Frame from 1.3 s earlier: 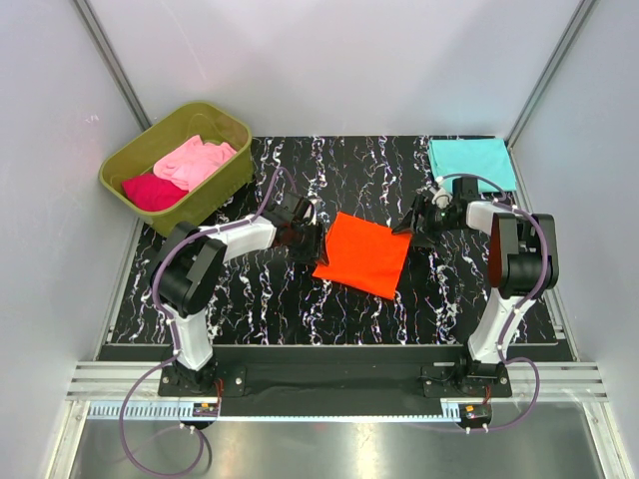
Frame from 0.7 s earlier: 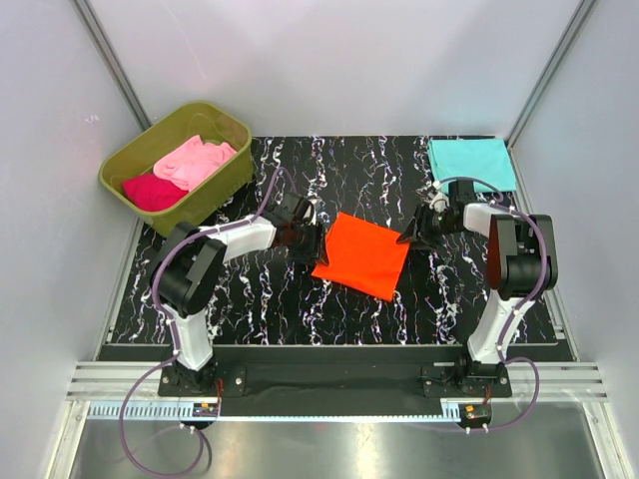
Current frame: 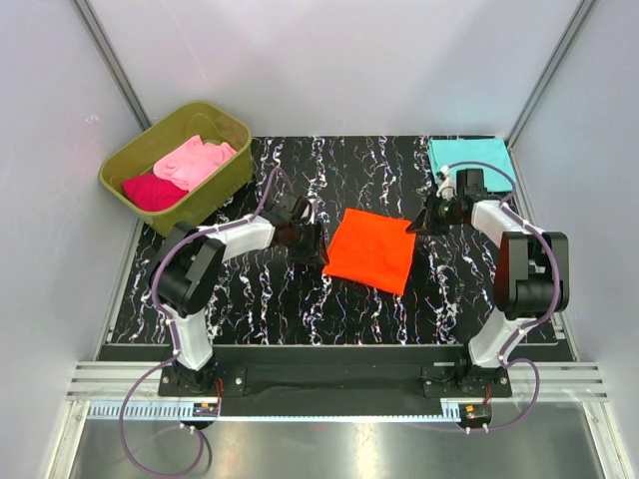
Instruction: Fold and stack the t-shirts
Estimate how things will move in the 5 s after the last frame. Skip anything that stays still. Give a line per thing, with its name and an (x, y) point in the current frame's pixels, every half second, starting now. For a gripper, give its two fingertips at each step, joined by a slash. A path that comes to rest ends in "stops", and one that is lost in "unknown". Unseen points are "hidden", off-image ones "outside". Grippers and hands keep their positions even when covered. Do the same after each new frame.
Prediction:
folded orange t-shirt: (371, 250) (405, 213) (435, 185) (453, 174) (461, 166) (463, 166) (469, 159) stops
robot's left gripper: (314, 263)/(328, 262) (314, 239)/(329, 239) (317, 242)/(332, 243) (318, 245)/(333, 245) (319, 246)/(334, 246) (320, 247)/(335, 247) (321, 247)/(336, 247) (324, 246)/(339, 246) (326, 249)/(341, 249) (327, 243)/(342, 244) (326, 243)/(342, 245)
robot's right gripper: (408, 231)/(409, 231) (435, 182)/(435, 182) (464, 160)/(464, 159) (478, 151)/(478, 151) (486, 136)/(486, 136) (479, 146)/(479, 146) (489, 133)/(489, 133) (498, 119)/(498, 119) (486, 121)/(511, 115) (468, 139)/(477, 139) (448, 172)/(452, 173)

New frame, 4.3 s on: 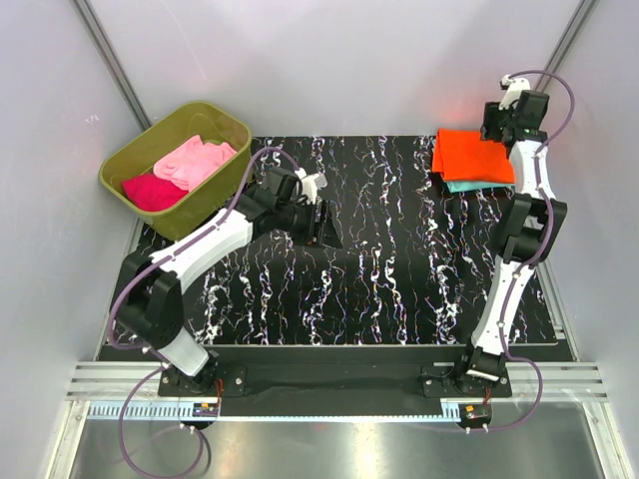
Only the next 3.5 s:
robot's left gripper: (326, 246)/(342, 247) (327, 243)/(342, 244) (326, 243)/(342, 244) (325, 242)/(341, 243) (314, 231)/(332, 234) (285, 216)/(310, 226) (279, 235)/(305, 243) (274, 231)/(300, 240)
robot's right gripper: (481, 131)/(499, 129) (450, 165)/(454, 165) (449, 175)/(452, 176) (447, 188)/(451, 190) (445, 177)/(455, 182) (400, 219)/(427, 227) (403, 242)/(428, 252) (407, 242)/(431, 252)

